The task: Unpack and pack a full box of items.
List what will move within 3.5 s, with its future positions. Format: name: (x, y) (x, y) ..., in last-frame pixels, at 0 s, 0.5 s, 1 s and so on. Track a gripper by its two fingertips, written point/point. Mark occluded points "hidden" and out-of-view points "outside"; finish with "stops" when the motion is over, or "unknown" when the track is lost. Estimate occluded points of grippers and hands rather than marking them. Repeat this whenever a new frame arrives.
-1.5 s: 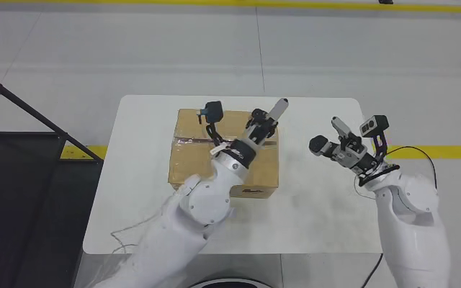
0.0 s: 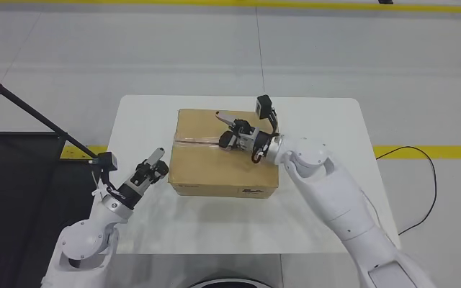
robot's left gripper: (162, 164)/(161, 149) (164, 165)/(161, 150) (160, 165)/(155, 150) (160, 164)/(154, 149) (160, 164)/(155, 149) (164, 163)/(160, 148) (163, 160)/(160, 145) (145, 151)/(139, 136)
robot's right gripper: (217, 112)/(221, 139) (182, 112)/(190, 141) (166, 113)/(179, 141) (184, 112)/(196, 138) (226, 112)/(232, 139) (262, 114)/(261, 141) (285, 116)/(278, 144) (326, 114)/(311, 139)

